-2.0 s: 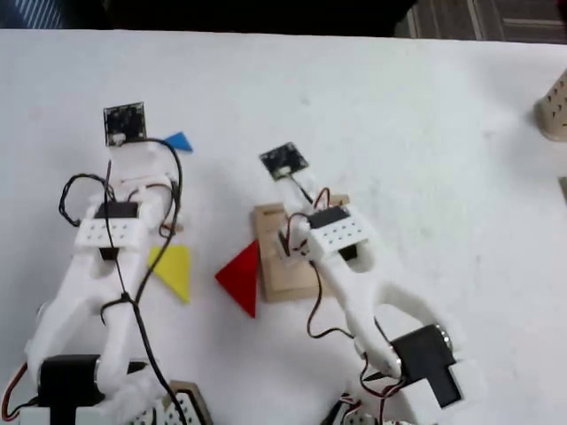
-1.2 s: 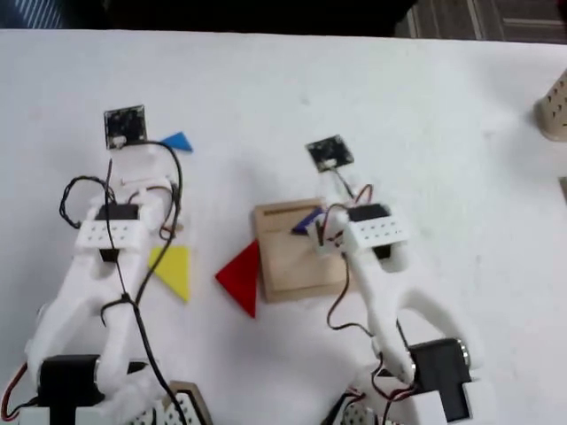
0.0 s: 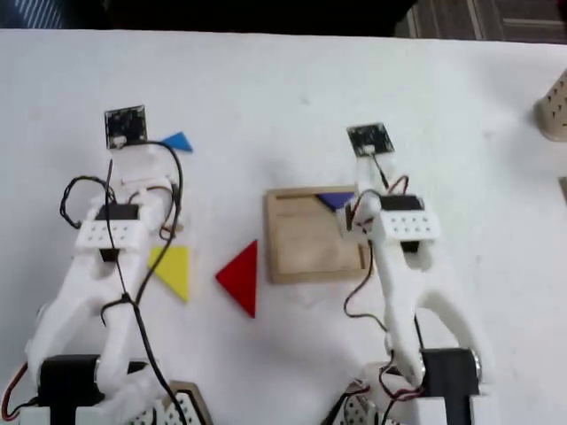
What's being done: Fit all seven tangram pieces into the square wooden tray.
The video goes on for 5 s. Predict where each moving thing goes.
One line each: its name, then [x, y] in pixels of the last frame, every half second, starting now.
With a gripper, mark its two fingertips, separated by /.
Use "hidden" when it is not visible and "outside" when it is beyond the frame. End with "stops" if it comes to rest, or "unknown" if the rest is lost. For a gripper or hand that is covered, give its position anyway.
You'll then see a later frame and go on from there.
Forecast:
square wooden tray: [317, 233] [312, 234] [307, 235] stops
orange parallelogram: hidden hidden hidden [149, 198] [150, 197] [152, 197] [172, 204] [173, 206] [175, 208] [212, 218] [257, 231]
left gripper: [142, 192]/[158, 192] [134, 193]/[152, 192] [127, 194]/[145, 192] [123, 194]/[143, 191] [125, 194]/[147, 187] [127, 193]/[151, 184] [159, 200]/[177, 194] [162, 200]/[179, 195] [164, 200]/[180, 196] [203, 210]/[218, 210] [250, 221]/[264, 227]
right gripper: [353, 222]/[368, 220] [349, 228]/[363, 226] [345, 234]/[359, 231] [345, 240]/[359, 236] [353, 246]/[368, 242] [361, 251]/[376, 248] [361, 251]/[376, 248] [361, 251]/[376, 248] [361, 251]/[376, 248] [368, 252]/[382, 249] [375, 253]/[390, 251]

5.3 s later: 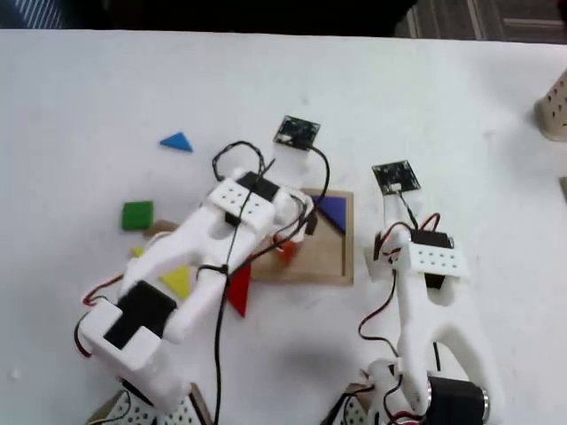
left gripper: [278, 228]/[292, 237] [266, 222]/[282, 231] [243, 222]/[259, 230] [264, 238]/[279, 246] [236, 218]/[252, 225] [176, 194]/[194, 196] [127, 186]/[145, 183] [113, 187]/[133, 182] stops
right gripper: [380, 253]/[394, 251] [380, 253]/[394, 251] [380, 253]/[394, 251] [380, 253]/[394, 251] [380, 253]/[394, 251] [367, 242]/[381, 241] [308, 238]/[323, 233] [277, 243]/[291, 236] [284, 245]/[298, 238] [294, 247]/[308, 240] [302, 252]/[316, 245]

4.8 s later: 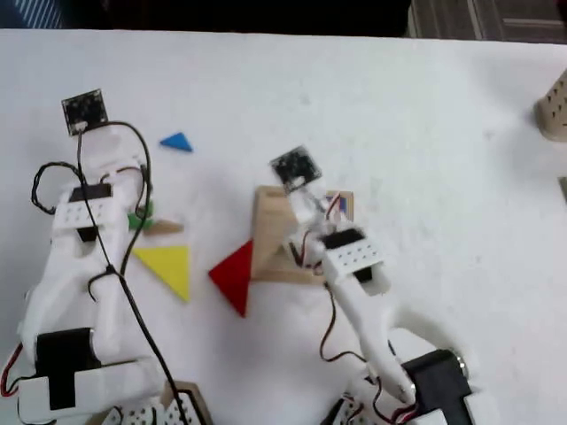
square wooden tray: [304, 236] [304, 236] [304, 236] [304, 236] [307, 237] [314, 239] stops
small blue triangle: [177, 143] [177, 143] [177, 143] [177, 143] [177, 143] [177, 143] [177, 143] [177, 143] [178, 145] [178, 155] [177, 166]
left gripper: [116, 186]/[136, 182] [116, 186]/[136, 182] [116, 186]/[136, 182] [116, 186]/[136, 182] [116, 186]/[136, 182] [116, 186]/[136, 182] [116, 186]/[136, 182] [115, 179]/[136, 174] [147, 156]/[171, 150] [157, 158]/[182, 153] [160, 168]/[184, 164]
right gripper: [300, 248]/[315, 241] [315, 247]/[330, 241] [331, 245]/[345, 241] [326, 249]/[340, 244] [325, 250]/[339, 245] [336, 243]/[351, 239] [308, 249]/[322, 243] [298, 253]/[312, 246] stops

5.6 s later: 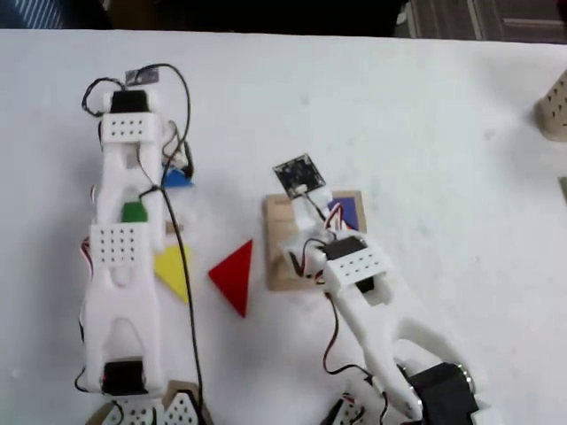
small blue triangle: [176, 179] [176, 187] [176, 197] [175, 204] hidden hidden [175, 204] hidden hidden hidden [152, 190]
green square: [137, 215] [137, 215] [137, 215] [137, 215] [137, 215] [137, 215] [137, 215] [137, 216] [136, 216] [131, 220] [128, 223]
left gripper: [163, 179]/[186, 177] [163, 185]/[187, 184] [161, 191]/[184, 191] [158, 200]/[183, 201] [159, 208]/[188, 213] [156, 201]/[182, 214] [153, 194]/[177, 216] [150, 190]/[171, 212] [146, 186]/[166, 207] [142, 184]/[160, 204] [137, 174]/[159, 188]

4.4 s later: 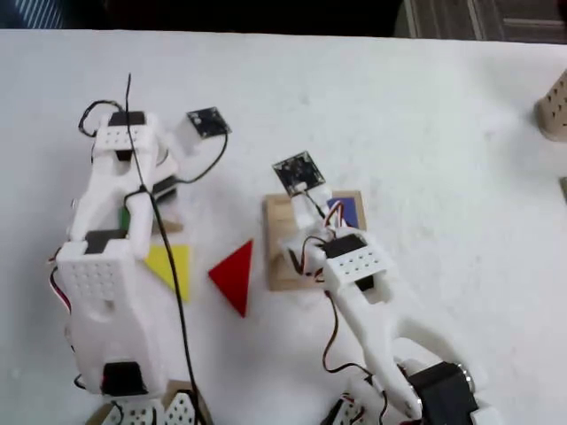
small blue triangle: hidden [152, 191] [155, 186] [158, 186] [156, 184] [156, 183] [156, 183] [162, 184] [170, 184] [210, 203] [279, 239]
left gripper: [144, 183]/[162, 203] [139, 174]/[160, 187] [127, 177]/[152, 195] [132, 178]/[155, 201] [140, 177]/[159, 198] [142, 177]/[160, 197] [146, 178]/[160, 195] [154, 177]/[168, 193] [163, 177]/[178, 191] [206, 195]/[221, 209] [279, 230]/[290, 246]
right gripper: [299, 251]/[313, 244] [299, 251]/[313, 244] [299, 251]/[313, 244] [299, 251]/[313, 244] [299, 251]/[313, 244] [299, 251]/[313, 244] [299, 251]/[313, 244] [303, 249]/[317, 243] [309, 246]/[323, 240] [331, 239]/[346, 236] [367, 230]/[382, 229]

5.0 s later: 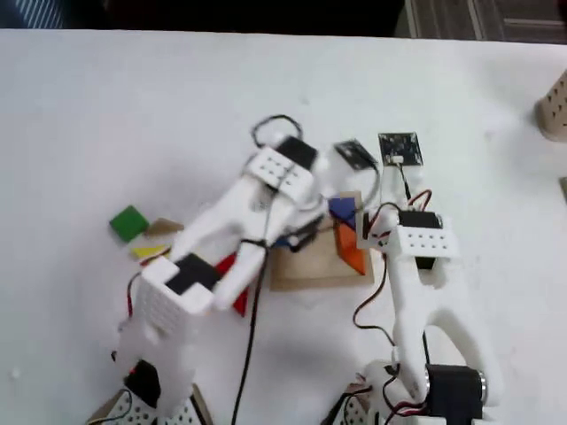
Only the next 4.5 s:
small blue triangle: [283, 241] [299, 247] hidden hidden [297, 254] [297, 254] [297, 254] hidden hidden hidden
left gripper: [283, 232]/[295, 249] [299, 240]/[310, 260] [295, 242]/[305, 264] [276, 240]/[287, 264] [200, 221]/[219, 239] [161, 207]/[190, 212] [129, 195]/[167, 191] stops
right gripper: [369, 229]/[384, 228] [370, 231]/[385, 230] [367, 230]/[382, 229] [369, 230]/[384, 229] [369, 229]/[384, 228] [323, 258]/[337, 253] [287, 276]/[301, 268] [289, 253]/[303, 246] [299, 242]/[313, 237] [298, 239]/[313, 234]

